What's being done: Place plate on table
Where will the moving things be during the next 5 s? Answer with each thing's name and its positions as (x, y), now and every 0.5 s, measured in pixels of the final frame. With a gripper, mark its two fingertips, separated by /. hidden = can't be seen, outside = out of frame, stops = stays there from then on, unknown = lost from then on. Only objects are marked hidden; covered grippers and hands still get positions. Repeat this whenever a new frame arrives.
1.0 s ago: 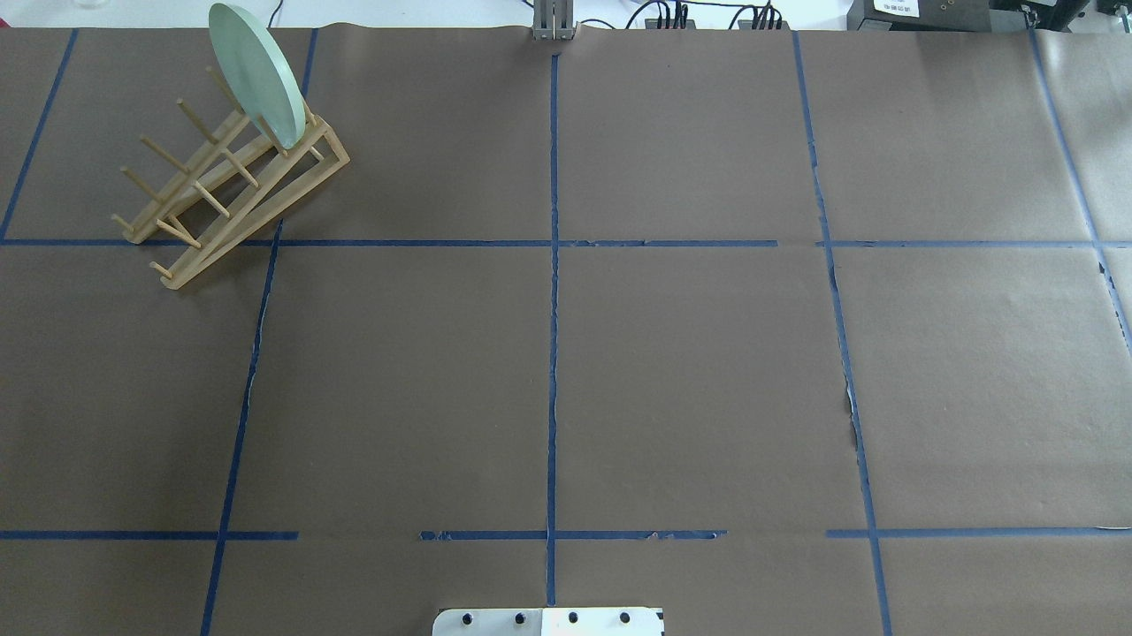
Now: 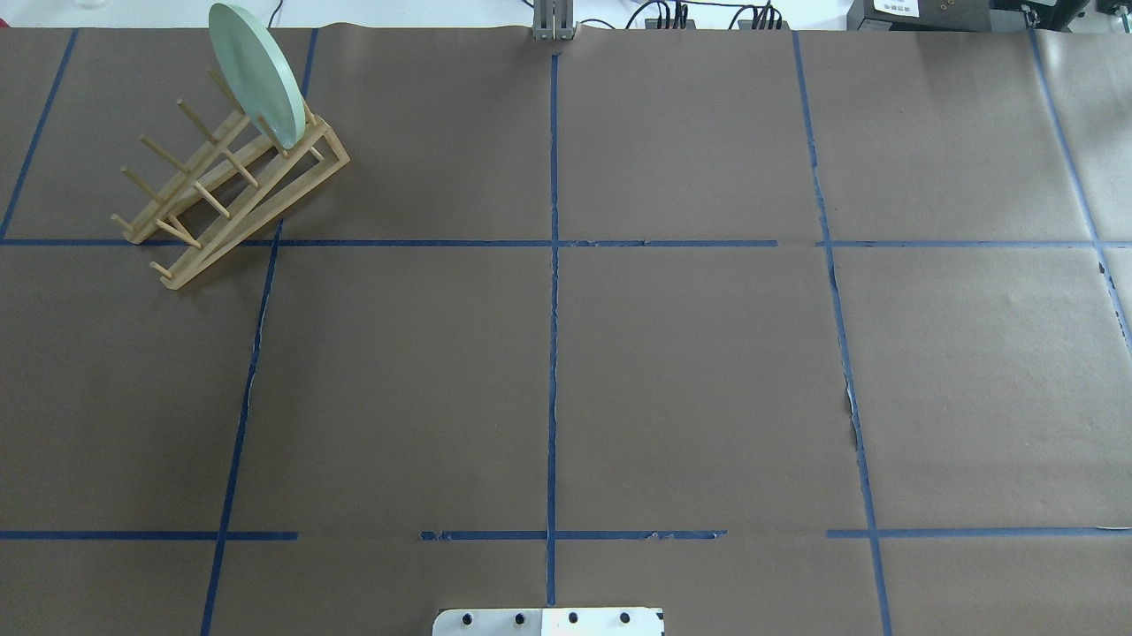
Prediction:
pale green plate: (257, 74) (257, 74) (257, 74) (257, 74) (257, 74) (257, 74) (257, 74) (258, 68) (269, 47) (296, 26) (359, 67)
wooden dish rack: (230, 186) (230, 186) (230, 186) (230, 186) (230, 186) (230, 186) (230, 186) (231, 182) (244, 166) stops
black robot gripper: outside outside outside (83, 44)/(78, 32) (149, 38)/(142, 27) (219, 45)/(213, 35) (237, 39)/(229, 28) (242, 14)/(241, 8) outside outside outside

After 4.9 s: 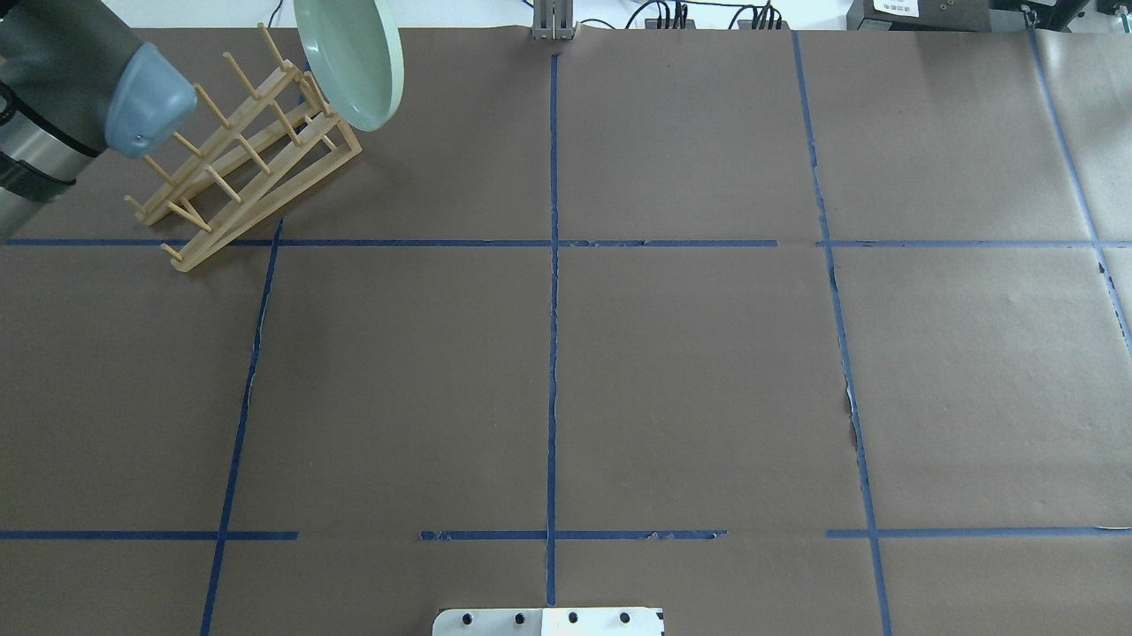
pale green plate: (348, 46) (423, 201) (405, 325) (392, 364) (385, 372) stops
black robot gripper: outside (465, 154)/(474, 147) (455, 278)/(455, 279) (445, 323)/(446, 327) (435, 314)/(442, 317) (397, 196)/(396, 185) (194, 118)/(198, 106) outside outside outside outside

